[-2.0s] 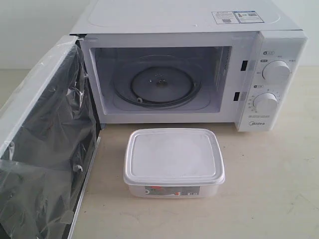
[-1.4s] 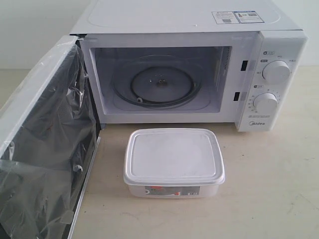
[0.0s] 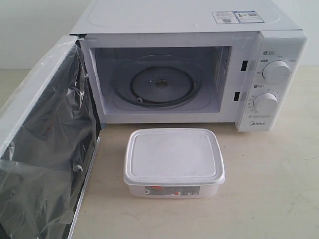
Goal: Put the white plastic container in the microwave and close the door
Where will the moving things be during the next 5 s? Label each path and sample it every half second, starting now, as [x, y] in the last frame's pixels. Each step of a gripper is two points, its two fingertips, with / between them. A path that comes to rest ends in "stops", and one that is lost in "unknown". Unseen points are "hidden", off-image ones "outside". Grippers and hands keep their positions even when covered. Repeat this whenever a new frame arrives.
robot's right gripper: outside outside outside [284, 99]/[284, 99] [307, 105]/[307, 105] outside [309, 76]/[309, 76] outside [261, 123]/[261, 123] [237, 121]/[237, 121] [217, 130]/[217, 130]

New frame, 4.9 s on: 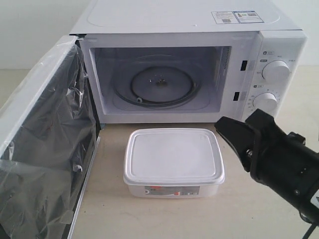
white plastic container: [174, 162] [174, 162] [174, 162] [174, 162] [174, 162] [174, 162] [174, 162] [174, 162] [175, 160] [167, 159] [163, 148]
robot's right gripper: [219, 123]/[219, 123] [196, 158]/[196, 158] [177, 188]/[177, 188] [177, 190]/[184, 210] [179, 182]/[187, 212] [171, 166]/[177, 195] [174, 172]/[181, 200] [173, 165]/[179, 193] [168, 169]/[173, 188] [174, 172]/[175, 174] [173, 166]/[174, 167]

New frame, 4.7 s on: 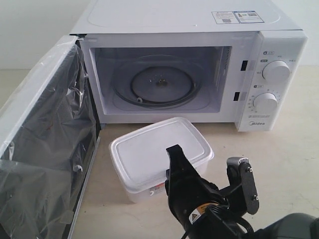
white plastic container: [161, 159] [164, 141] [166, 123] [167, 106] [160, 90] [153, 78] [151, 75] [149, 72] [152, 72] [156, 72] [157, 72]
robot's right gripper: [172, 172]/[172, 174] [174, 159]/[175, 161] [174, 146]/[175, 148] [175, 120]/[175, 122] [157, 98]/[157, 100] [157, 86]/[157, 88] [156, 84]/[156, 86] [153, 76]/[153, 78] [154, 76]/[154, 78] [158, 78]/[158, 80] [159, 78]/[159, 79]

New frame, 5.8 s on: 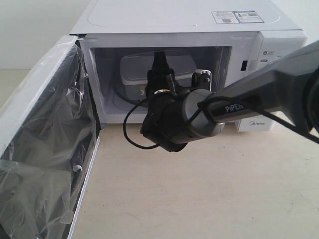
robot's right gripper: [160, 70]/[161, 87] [155, 68]/[157, 87] [166, 80]/[169, 99] [165, 87]/[171, 109] [184, 108]/[192, 131] [179, 134]/[194, 153] [224, 123]/[244, 141] [237, 120]/[258, 138] [225, 150]/[257, 142] [232, 99]/[262, 75] [229, 45]/[262, 33]

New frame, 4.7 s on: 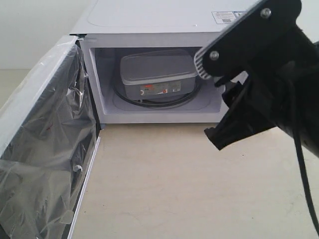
robot's right gripper: [232, 81]/[262, 57] [239, 27]/[261, 25] [296, 48]/[315, 43] [296, 38]/[312, 45] [257, 84]/[272, 90] [205, 105]/[205, 105] [199, 107]/[199, 107] [190, 113]/[190, 113] [190, 111]/[190, 111] [191, 114]/[191, 114] [192, 114]/[192, 114]

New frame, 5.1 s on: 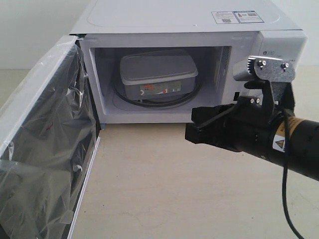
white microwave door: [46, 147] [46, 147] [46, 147] [46, 147] [66, 150] [87, 151] [126, 145] [157, 130] [168, 114] [168, 106] [167, 105]
robot's left gripper: outside outside outside outside [19, 160]/[20, 160] [61, 167]/[62, 167] [116, 149]/[118, 150] [159, 108]/[160, 108] [149, 86]/[151, 86] [87, 89]/[89, 89] [60, 83]/[62, 83]
robot's right gripper: [194, 112]/[194, 112] [221, 102]/[221, 102] [256, 119]/[256, 119] [259, 126]/[259, 126] [257, 112]/[257, 112] [273, 74]/[273, 74] [275, 76]/[275, 76] [275, 79]/[275, 79] [277, 84]/[277, 84] [225, 91]/[225, 91] [204, 87]/[204, 87]

